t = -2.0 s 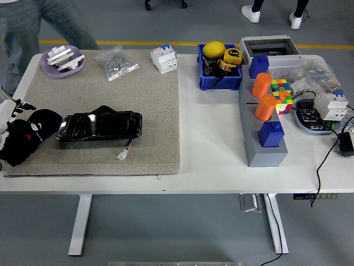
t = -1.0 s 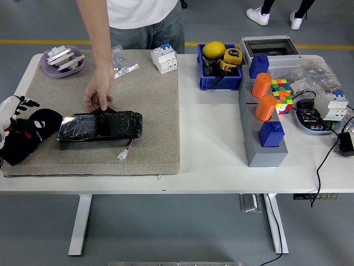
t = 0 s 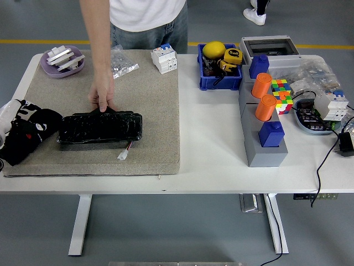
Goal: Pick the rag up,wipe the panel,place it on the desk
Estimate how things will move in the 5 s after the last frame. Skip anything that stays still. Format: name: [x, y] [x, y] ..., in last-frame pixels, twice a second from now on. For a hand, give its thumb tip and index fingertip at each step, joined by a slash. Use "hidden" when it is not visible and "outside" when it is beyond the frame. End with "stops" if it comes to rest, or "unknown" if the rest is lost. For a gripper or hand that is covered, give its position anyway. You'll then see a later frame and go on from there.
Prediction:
black cloth rag: [29, 135] [28, 136] [28, 136] [27, 136] [27, 126] [37, 117] [59, 124] [88, 126] [114, 129] [112, 131] [83, 127]
left robot hand: [49, 126]/[41, 110] [47, 130]/[37, 113] [45, 131]/[35, 113] [41, 129]/[33, 112] [40, 119]/[33, 101] [49, 110]/[41, 91] [71, 117]/[64, 98] [98, 121]/[94, 102] [125, 125]/[123, 105] [124, 126]/[121, 107] [93, 122]/[87, 103]

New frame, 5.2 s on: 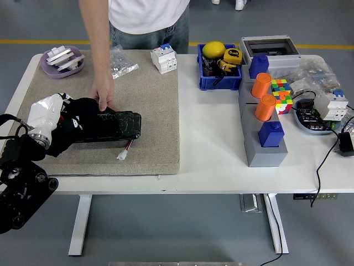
black cloth rag: [71, 126] [61, 125] [79, 126] [111, 130] [121, 133] [97, 128] [65, 126] [76, 126] [101, 128] [123, 133] [118, 131]
left robot hand: [81, 121]/[74, 102] [69, 120]/[60, 101] [88, 121]/[81, 102] [122, 127]/[118, 107] [133, 131]/[130, 110] [106, 125]/[100, 105] [71, 121]/[62, 103] [83, 122]/[76, 102] [111, 125]/[106, 105] [135, 131]/[133, 111] [128, 129]/[125, 109]

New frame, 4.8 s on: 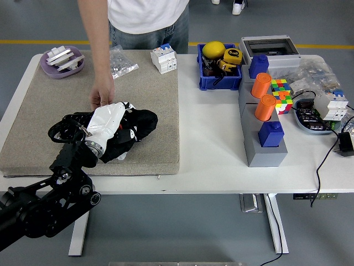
black cloth rag: [127, 134] [105, 128] [81, 125] [57, 125] [28, 121] [24, 125] [32, 131] [31, 136] stops
left robot hand: [138, 131]/[136, 111] [114, 125]/[110, 106] [90, 122]/[82, 103] [64, 121]/[55, 102] [39, 116]/[28, 97] [35, 120]/[25, 101] [44, 126]/[36, 108] [44, 129]/[38, 111] [50, 130]/[39, 108] [54, 122]/[40, 100] [56, 101]/[39, 81]
human hand on the right: [104, 111]/[115, 111] [103, 111]/[115, 111] [103, 111]/[117, 111] [103, 110]/[117, 111] [105, 93]/[117, 100] outside outside outside outside outside outside

